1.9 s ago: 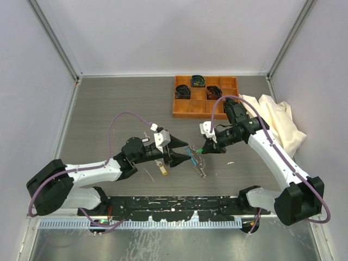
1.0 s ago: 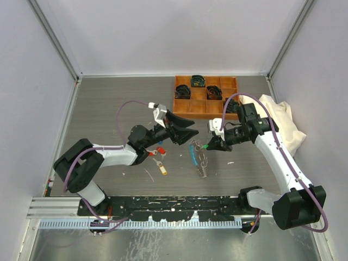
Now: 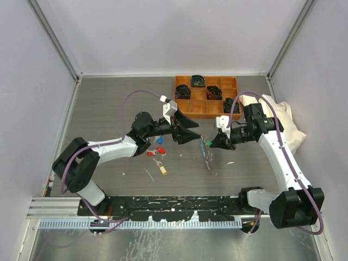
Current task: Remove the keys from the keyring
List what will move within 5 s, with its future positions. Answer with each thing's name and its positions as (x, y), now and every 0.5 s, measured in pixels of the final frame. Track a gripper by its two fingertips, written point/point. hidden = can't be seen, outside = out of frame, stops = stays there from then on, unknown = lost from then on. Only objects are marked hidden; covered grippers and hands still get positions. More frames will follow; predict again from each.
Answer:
large keyring with blue grip and small rings: (206, 152) (205, 152) (202, 146) (201, 151) (198, 156) (197, 153) (196, 154) (196, 158) (195, 157) (193, 154) (192, 151)
key with green tag: (209, 144) (209, 142) (207, 137) (201, 138) (200, 141) (199, 143) (199, 142) stops
robot's left gripper: (199, 125)/(200, 135) (196, 124)/(198, 135) (192, 132)/(195, 141) (194, 134)/(197, 144) (195, 137)/(198, 148) (196, 138)/(199, 147) (198, 140)/(199, 145) (198, 138)/(200, 144) (200, 142)/(200, 143) (199, 142)/(199, 143) (196, 139)/(196, 139)
robot's right gripper: (210, 145)/(210, 144) (210, 144)/(210, 142) (209, 138)/(209, 137) (204, 139)/(204, 138) (202, 143)/(202, 142) (201, 144)/(201, 143) (201, 144)/(200, 143) (200, 144)/(200, 143) (200, 145)/(200, 143) (200, 149)/(199, 136) (200, 148)/(199, 134)

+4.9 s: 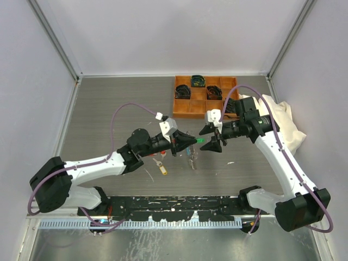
large keyring with blue grip and small rings: (192, 152) (190, 147) (191, 151) (191, 152) (190, 150) (192, 153) (194, 154) (197, 155) (200, 156) (201, 153) (200, 152)
robot's left gripper: (197, 139)/(197, 140) (194, 133)/(194, 134) (194, 135)/(195, 135) (195, 136)/(195, 137) (195, 137)/(196, 138) (196, 138)/(196, 138) (195, 137)/(195, 138) (189, 135)/(192, 146) (200, 135)/(201, 147) (205, 135)/(206, 143) (205, 140)/(205, 141)
robot's right gripper: (200, 148)/(199, 134) (199, 147)/(198, 135) (200, 144)/(199, 134) (200, 141)/(199, 134) (199, 140)/(199, 136) (199, 140)/(199, 136) (199, 139)/(199, 138) (205, 140)/(205, 139) stops

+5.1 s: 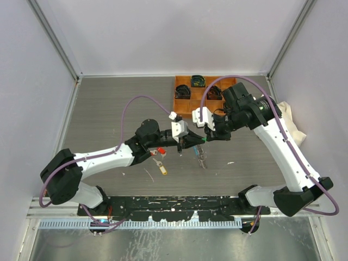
robot's left gripper: (205, 140)/(205, 141) (203, 142)/(203, 143) (200, 137)/(200, 137) (199, 136)/(200, 137) (202, 136)/(202, 136) (203, 136)/(203, 137) (201, 132)/(202, 139) (196, 119)/(198, 132) (196, 136)/(199, 148) (198, 133)/(201, 143) (204, 134)/(206, 141)
robot's right gripper: (207, 139)/(207, 139) (207, 141)/(206, 131) (208, 141)/(208, 128) (207, 138)/(205, 128) (205, 136)/(204, 130) (205, 135)/(204, 132) (204, 133)/(204, 132) (206, 131)/(206, 131) (207, 136)/(207, 135) stops

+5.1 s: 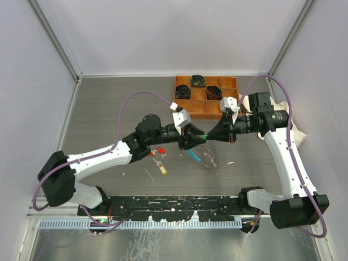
large keyring with blue grip and small rings: (201, 153) (200, 153) (200, 153) (196, 151) (199, 153) (200, 152) (201, 152) (200, 152) (198, 149) (197, 146) (196, 143)
key with green tag: (204, 136) (205, 137) (205, 137) (199, 133) (200, 132) (201, 132) (201, 132) (202, 131) (200, 131) (195, 129) (191, 128)
robot's left gripper: (204, 134)/(206, 140) (207, 137)/(208, 141) (208, 140)/(208, 141) (201, 136)/(202, 136) (202, 134)/(203, 135) (204, 134)/(204, 134) (204, 134)/(204, 135) (205, 134)/(205, 135) (204, 134)/(204, 135) (198, 134)/(198, 135) (194, 131)/(194, 131)
robot's right gripper: (206, 137)/(206, 136) (206, 137)/(206, 137) (206, 138)/(206, 136) (209, 140)/(209, 127) (206, 142)/(205, 133) (201, 142)/(200, 136) (200, 139)/(200, 135) (200, 139)/(199, 136) (199, 138)/(199, 138) (199, 135)/(199, 135) (198, 130)/(198, 130)

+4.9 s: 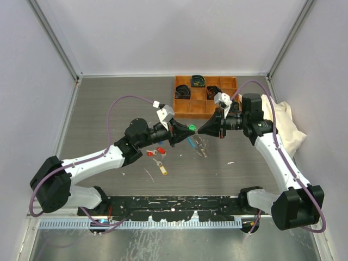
large keyring with blue grip and small rings: (197, 144) (194, 141) (191, 139) (182, 143) (184, 146) (191, 148) (187, 147) (191, 148) (191, 149) (194, 149) (194, 150)
key with green tag: (191, 128) (189, 124) (189, 121) (191, 123) (194, 127) (195, 128) stops
robot's left gripper: (194, 131)/(195, 132) (190, 126)/(190, 127) (190, 122)/(191, 123) (193, 126)/(194, 127) (196, 130)/(196, 131) (197, 131)/(197, 131) stops
robot's right gripper: (198, 130)/(198, 130) (196, 128)/(196, 128) (196, 126)/(196, 125) (200, 134)/(201, 120) (195, 138)/(194, 130) (194, 138)/(193, 132) (194, 136)/(193, 134) (194, 138)/(193, 133) (193, 138)/(193, 133) stops

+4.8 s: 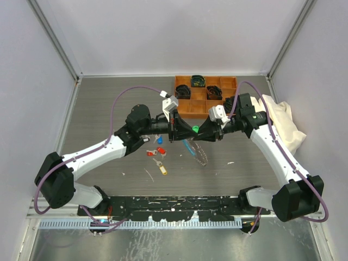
large keyring with blue grip and small rings: (195, 150) (192, 151) (189, 149) (188, 149) (190, 149) (193, 146) (197, 142) (198, 140) (199, 139) (201, 137) (206, 135)
key with green tag: (195, 130) (196, 130) (196, 129) (195, 129) (187, 135) (185, 138) (176, 133) (158, 140) (138, 151) (133, 155) (133, 156)
robot's left gripper: (198, 133)/(198, 134) (198, 133)/(198, 134) (198, 133)/(198, 133) (197, 132)/(198, 133) (190, 136)/(190, 137) (187, 140)/(187, 141) (184, 136)/(184, 137) (154, 140)/(155, 140) (138, 148)/(147, 145) (131, 138)/(143, 137) (136, 141)/(147, 139)
robot's right gripper: (193, 139)/(192, 134) (193, 140)/(192, 136) (193, 140)/(192, 137) (192, 139)/(192, 137) (193, 140)/(193, 140) (196, 137)/(196, 137) (197, 135)/(197, 135) (201, 129)/(201, 128) (201, 130)/(201, 130) (189, 129)/(189, 129) (199, 128)/(199, 128)

